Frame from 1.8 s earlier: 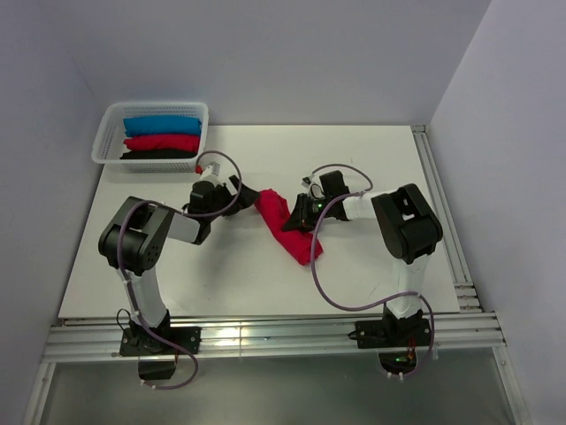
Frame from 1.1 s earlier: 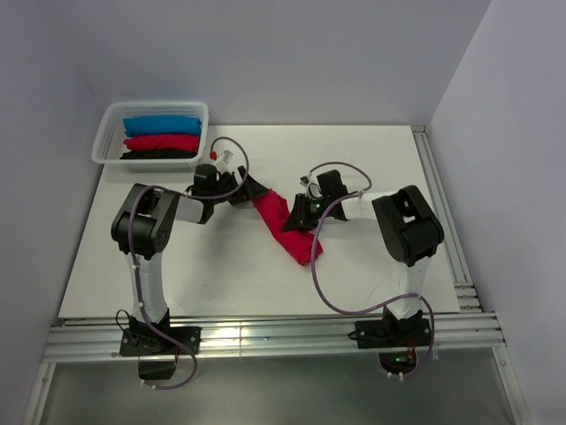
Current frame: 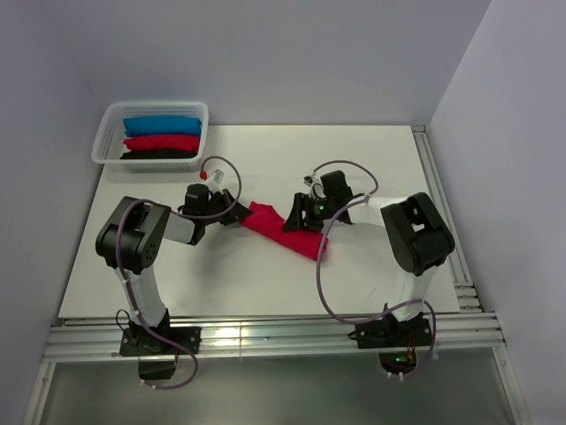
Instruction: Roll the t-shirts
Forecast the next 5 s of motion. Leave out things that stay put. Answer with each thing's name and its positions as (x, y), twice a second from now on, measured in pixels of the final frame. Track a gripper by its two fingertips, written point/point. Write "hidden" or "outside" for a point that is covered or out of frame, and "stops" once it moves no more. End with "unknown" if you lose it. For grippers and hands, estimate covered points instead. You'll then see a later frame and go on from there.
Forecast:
red rolled t-shirt: (285, 231) (284, 233) (283, 233) (283, 233) (282, 232) (281, 232) (270, 211) (258, 189) (247, 171) (236, 159) (225, 146)
white plastic basket: (152, 135) (152, 135) (152, 135) (152, 135) (152, 135) (152, 135) (152, 135) (152, 135) (156, 136) (163, 138) (169, 139)
blue rolled t-shirt: (162, 126) (162, 126) (162, 126) (162, 126) (162, 126) (162, 126) (162, 126) (162, 126) (165, 126) (170, 128) (176, 129)
red rolled t-shirt: (162, 143) (162, 143) (162, 143) (162, 143) (162, 143) (162, 143) (162, 143) (162, 143) (165, 143) (171, 145) (177, 146)
black rolled t-shirt: (158, 154) (158, 154) (158, 154) (158, 154) (158, 154) (158, 154) (158, 154) (158, 154) (162, 155) (169, 157) (176, 158)
robot's left gripper: (251, 212)/(251, 212) (250, 213)/(250, 213) (249, 213)/(249, 213) (249, 212)/(249, 212) (249, 213)/(249, 213) (249, 212)/(249, 212) (238, 211)/(238, 211) (225, 185)/(225, 185) (191, 142)/(191, 142) (180, 144)/(180, 144) (203, 146)/(203, 146)
robot's right gripper: (283, 229)/(295, 231) (305, 219)/(325, 224) (317, 246)/(334, 258) (312, 246)/(326, 257) (308, 243)/(320, 253) (310, 244)/(311, 246) (307, 227)/(309, 228) (297, 206)/(299, 207) (263, 154)/(266, 155) (231, 137)/(233, 138) (240, 143)/(243, 144)

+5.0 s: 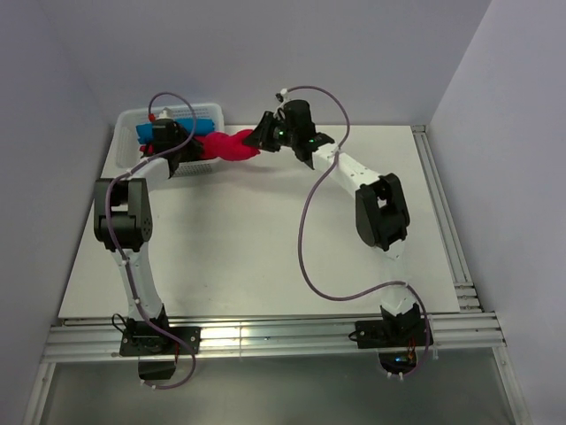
red rolled t-shirt: (225, 145) (265, 157) (268, 155) (237, 143) (234, 165) (232, 180) (233, 184) stops
white plastic basket: (170, 139) (212, 158) (232, 166) stops
blue rolled t-shirt: (176, 129) (217, 146) (237, 154) stops
red rolled t-shirt: (178, 146) (218, 164) (238, 173) stops
black rolled t-shirt: (177, 158) (218, 178) (237, 188) (237, 188) (237, 188) (237, 188) (237, 190) hidden hidden hidden hidden
robot's left gripper: (206, 146)/(206, 146) (258, 174)/(258, 174) (239, 151)/(239, 151) (198, 133)/(198, 133) (195, 151)/(195, 151) (190, 172)/(190, 172) (192, 181)/(192, 181) (192, 182)/(192, 182) (188, 180)/(190, 179) (182, 179)/(191, 174) (167, 153)/(187, 139)
robot's right gripper: (243, 143)/(245, 143) (299, 147)/(301, 148) (300, 150)/(302, 151) (268, 138)/(269, 140) (264, 166)/(266, 167) (264, 183)/(266, 184) (266, 184)/(269, 185) (266, 191)/(269, 192) (268, 188)/(277, 189) (275, 187)/(281, 188) (283, 178)/(297, 180)

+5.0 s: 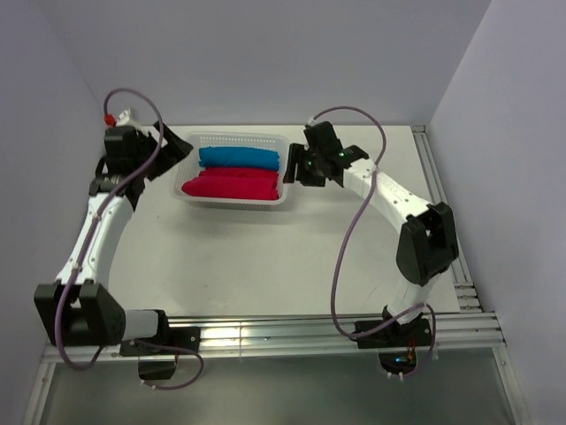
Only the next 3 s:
red rolled t-shirt: (231, 187) (231, 187) (223, 180) (204, 164) stops
white plastic basket: (231, 169) (231, 169) (222, 163) (203, 149) stops
blue rolled t-shirt: (239, 158) (239, 158) (229, 152) (208, 138) stops
red rolled t-shirt: (238, 175) (238, 175) (229, 169) (210, 154) (206, 151) stops
robot's left gripper: (169, 162)/(191, 146) (176, 207)/(196, 192) (175, 219)/(194, 204) (171, 221)/(192, 205) (171, 224)/(191, 209) (178, 232)/(198, 220) (179, 231)/(198, 219)
robot's right gripper: (285, 180)/(303, 183) (302, 204)/(324, 206) (289, 213)/(310, 214) (256, 187)/(277, 189) (292, 192)/(315, 191) (324, 215)/(347, 213) (329, 213)/(352, 212)

